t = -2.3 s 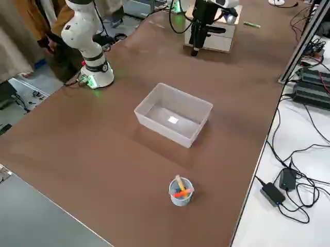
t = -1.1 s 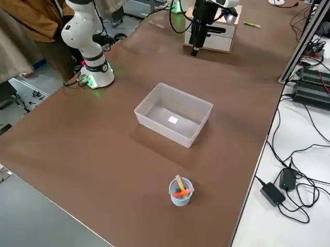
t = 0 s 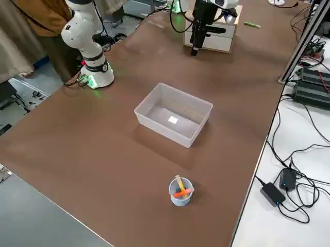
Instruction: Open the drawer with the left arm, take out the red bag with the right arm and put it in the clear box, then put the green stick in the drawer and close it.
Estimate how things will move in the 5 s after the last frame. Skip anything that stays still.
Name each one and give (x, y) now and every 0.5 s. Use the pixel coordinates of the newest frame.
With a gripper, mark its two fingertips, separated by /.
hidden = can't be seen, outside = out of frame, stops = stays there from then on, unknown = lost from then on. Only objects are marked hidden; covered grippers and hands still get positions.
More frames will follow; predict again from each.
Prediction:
white wooden drawer with black handle: (212, 21) (212, 21) (212, 21) (212, 21) (212, 22) (210, 26) (209, 29) (208, 32) stops
left gripper: (193, 55)/(196, 49) (193, 54)/(196, 49) (193, 54)/(196, 48) (192, 54)/(195, 48) (192, 53)/(195, 48) (193, 53)/(195, 48) (193, 53)/(195, 48) (195, 52)/(197, 47) (199, 51)/(201, 46) (201, 47)/(205, 43) (201, 40)/(210, 35)

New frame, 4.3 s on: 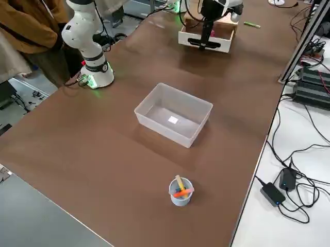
green stick: (252, 25) (252, 25) (252, 25) (252, 25) (252, 25) (252, 24) (254, 23) (255, 21) (258, 10) (255, 4) (248, 2)
left gripper: (201, 50)/(204, 46) (201, 43)/(208, 38) (201, 35)/(212, 30) (201, 30)/(215, 26) (200, 30)/(215, 29) (199, 30)/(215, 31) (200, 29)/(215, 31) (200, 28)/(215, 31) (199, 32)/(212, 35) (201, 28)/(213, 30) (200, 28)/(212, 28)
right gripper: outside outside outside outside outside (252, 21)/(253, 17) (253, 22)/(254, 18) (254, 22)/(255, 20) (257, 12)/(257, 9) (252, 5)/(253, 3) (245, 3)/(246, 2)

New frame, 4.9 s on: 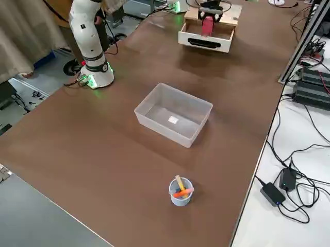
white wooden drawer with black handle: (207, 34) (207, 34) (207, 34) (207, 34) (207, 34) (207, 34) (207, 34) (207, 33) (208, 32) (208, 31) (210, 28)
red cube-shaped bag: (208, 25) (200, 47) (193, 70) (186, 90) (181, 100) (177, 111) stops
green stick: (251, 0) (236, 11) (221, 23) (209, 32) hidden hidden hidden hidden hidden hidden hidden
left gripper: (202, 23)/(214, 24) (194, 48)/(205, 47) (186, 73)/(195, 70) (178, 94)/(187, 90) (176, 104)/(184, 98) (173, 113)/(181, 106) (187, 81)/(191, 76) (196, 59)/(198, 55) (199, 52)/(202, 49) (202, 45)/(205, 42) (203, 52)/(206, 48)
right gripper: (247, 1)/(249, 0) (233, 12)/(234, 11) (219, 23)/(220, 21) (209, 30)/(211, 27) (221, 18)/(222, 15) (232, 6)/(233, 3) outside outside outside outside outside

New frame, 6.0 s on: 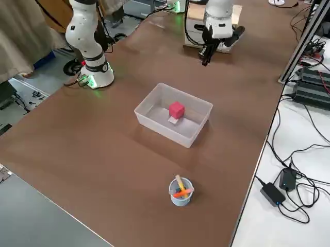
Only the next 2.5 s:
left gripper: (204, 66)/(208, 62) (207, 57)/(209, 53) (209, 48)/(210, 44) (199, 47)/(201, 43) (189, 46)/(191, 43) (181, 45)/(184, 43)

